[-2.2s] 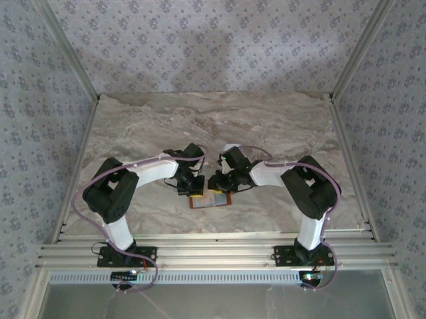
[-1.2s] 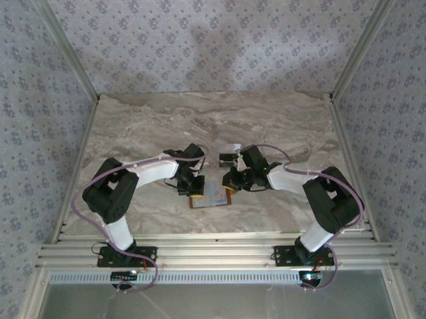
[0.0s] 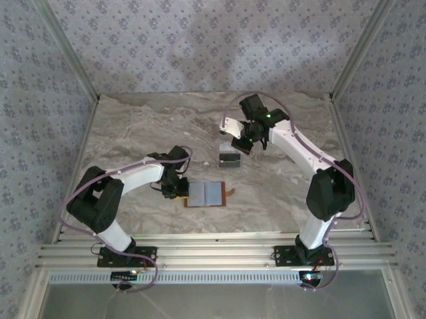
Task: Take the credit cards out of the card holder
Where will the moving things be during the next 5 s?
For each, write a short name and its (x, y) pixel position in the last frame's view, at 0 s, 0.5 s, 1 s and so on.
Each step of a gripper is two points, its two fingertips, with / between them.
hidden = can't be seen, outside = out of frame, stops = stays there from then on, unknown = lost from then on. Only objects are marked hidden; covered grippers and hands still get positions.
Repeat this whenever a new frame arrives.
brown leather card holder: (205, 194) (206, 194) (206, 194) (206, 194) (206, 194) (206, 194) (206, 194) (206, 194) (208, 194) (212, 195) (214, 194)
pale pink credit card: (235, 146) (231, 137) (231, 139) (230, 139) (230, 140) hidden hidden (230, 140) stops
robot's left gripper: (181, 197)/(185, 197) (183, 199)/(186, 198) (183, 198)/(186, 198) (182, 198)/(186, 198) (182, 198)/(186, 197) (181, 194)/(185, 194) (177, 194)/(180, 192) (176, 193)/(179, 192) (177, 193)/(180, 191) (179, 193)/(183, 191) (191, 190)/(193, 189)
robot's right gripper: (234, 144)/(234, 144) (232, 136)/(232, 136) (229, 139)/(229, 139) (227, 141)/(227, 136) (231, 127)/(232, 121) (223, 144)/(226, 141) (194, 179)/(198, 178) (185, 192)/(189, 191) (190, 194)/(194, 194) (194, 196)/(198, 195) (201, 198)/(204, 198)

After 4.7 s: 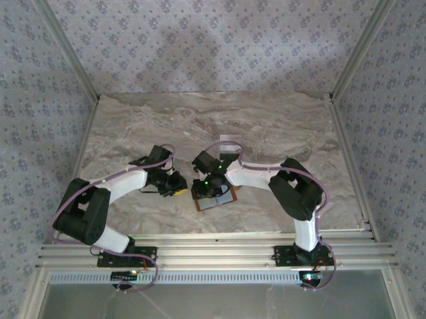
robot's left gripper: (183, 191)/(186, 189) (196, 191)/(197, 190) (198, 193)/(198, 192) (196, 192)/(196, 192) (193, 193)/(193, 193) (192, 194)/(192, 194) (191, 193)/(192, 193) (196, 184)/(197, 184) (196, 183)/(197, 183) (199, 188)/(200, 188) (198, 193)/(199, 193)
robot's right gripper: (196, 197)/(201, 196) (202, 198)/(203, 197) (205, 196)/(207, 196) (212, 191)/(216, 191) (215, 185)/(225, 184) (226, 181)/(240, 178) (215, 180)/(230, 177) (220, 189)/(230, 187) (225, 193)/(233, 193) (225, 189)/(232, 190) (209, 186)/(214, 187)

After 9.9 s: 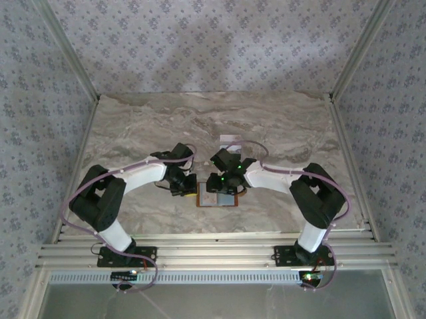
pale pink credit card: (210, 194) (210, 194) (211, 194) (209, 194) (205, 195) (206, 194) (206, 194) (206, 194) (207, 194) (213, 194) (219, 194)
robot's right gripper: (210, 189)/(217, 190) (209, 189)/(215, 190) (209, 191)/(215, 192) (213, 191)/(220, 191) (209, 186)/(215, 187) (208, 190)/(214, 191) (206, 190)/(212, 191) (206, 191)/(209, 192) (207, 192)/(209, 192) (212, 191)/(212, 191) (222, 192)/(222, 192)

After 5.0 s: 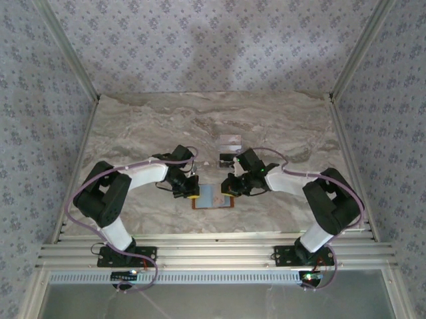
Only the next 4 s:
brown leather card holder: (213, 196) (203, 194) (197, 193) stops
pale pink credit card: (219, 194) (229, 182) (237, 161) (233, 142) (231, 137) (230, 139) stops
robot's left gripper: (196, 196)/(197, 196) (188, 195)/(189, 194) (176, 190)/(182, 189) (166, 193)/(173, 192) (163, 192)/(170, 190) (162, 192)/(169, 190) (162, 192)/(169, 190) (154, 188)/(164, 184) (120, 166)/(144, 160)
robot's right gripper: (222, 192)/(222, 192) (228, 182)/(228, 182) (238, 155)/(238, 155) (234, 141)/(234, 141) (231, 134)/(231, 134) (231, 142)/(231, 140) (232, 131)/(233, 125) (241, 140)/(250, 121) (276, 160)/(299, 155)

